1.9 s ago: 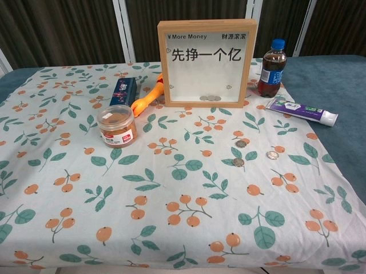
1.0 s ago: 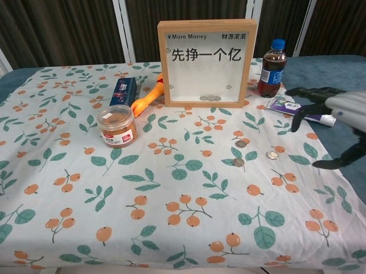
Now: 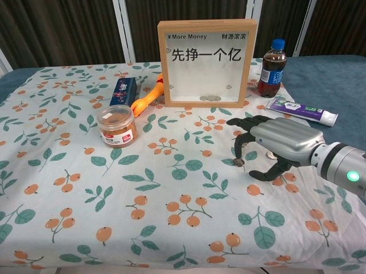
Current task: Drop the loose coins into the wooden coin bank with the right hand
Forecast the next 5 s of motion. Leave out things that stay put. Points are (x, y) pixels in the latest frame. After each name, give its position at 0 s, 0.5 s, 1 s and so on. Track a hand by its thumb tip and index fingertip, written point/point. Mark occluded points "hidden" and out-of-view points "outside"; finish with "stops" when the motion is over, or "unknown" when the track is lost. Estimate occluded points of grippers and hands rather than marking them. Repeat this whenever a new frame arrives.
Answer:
dull silver coin: (238, 163) (238, 163) (239, 163) (241, 163) (240, 162) (239, 161) (238, 118) (237, 84) hidden (218, 10) (213, 17)
right robot hand: (250, 173)/(238, 158) (246, 171)/(236, 160) (245, 170)/(236, 162) (241, 167)/(237, 163) (239, 165)/(236, 161) (237, 163)/(236, 159) (237, 120)/(237, 116) (236, 49)/(236, 47) (233, 1)/(234, 0) (216, 11)/(218, 6) (212, 17)/(214, 13)

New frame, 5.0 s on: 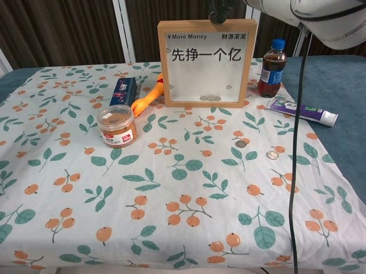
dull silver coin: (213, 17) (210, 35) (195, 75) (186, 99) stops
right robot hand: (212, 17)/(214, 13) (214, 19)/(212, 13) (232, 15)/(223, 5) (269, 56)/(255, 39) (299, 134)/(288, 118) (291, 160)/(284, 152) (284, 158)/(277, 151) (277, 159)/(270, 152) (277, 160)/(270, 155) (274, 160)/(269, 156) (271, 158)/(268, 156)

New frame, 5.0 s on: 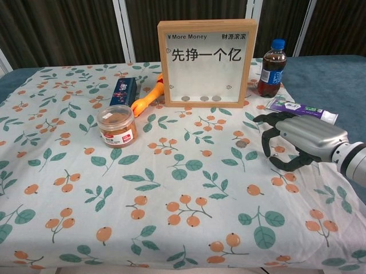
shiny silver coin: (272, 155) (270, 153) (257, 104) hidden hidden (213, 16) (212, 17) (212, 17) (219, 52) (228, 98) (229, 98)
right robot hand: (271, 158)/(268, 156) (269, 155)/(269, 152) (256, 107)/(256, 103) outside outside (213, 17)/(213, 13) (212, 18)/(213, 13) (212, 18)/(212, 14) (212, 18)/(211, 13) (204, 13)/(199, 5) (229, 67)/(219, 55)

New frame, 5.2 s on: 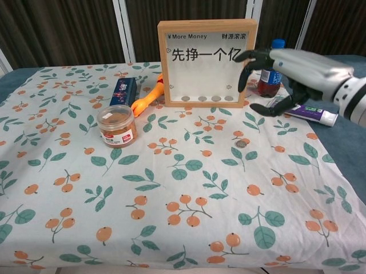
dull silver coin: (241, 144) (241, 144) (241, 144) (241, 144) (241, 144) (241, 144) (242, 144) (242, 144) (240, 143) (238, 138) (233, 136)
right robot hand: (250, 106)/(240, 91) (262, 151)/(253, 140) (256, 146)/(249, 137) (249, 148)/(242, 138) (246, 149)/(239, 141) (244, 148)/(239, 142) (247, 150)/(241, 143) (245, 148)/(241, 144) (242, 146)/(242, 142) (240, 140)/(239, 136) (233, 138)/(232, 134)

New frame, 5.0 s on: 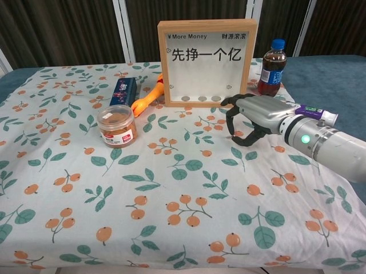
dull silver coin: (233, 136) (229, 132) (224, 127) (213, 111) (199, 83) hidden hidden (220, 14) (221, 32) (230, 98) (232, 99)
right robot hand: (233, 138)/(232, 134) (230, 133)/(230, 129) (224, 128)/(225, 124) (214, 111)/(215, 108) (201, 83)/(202, 79) outside outside (219, 13)/(221, 9) (219, 17)/(219, 13) (221, 13)/(216, 7) (244, 2)/(236, 0)

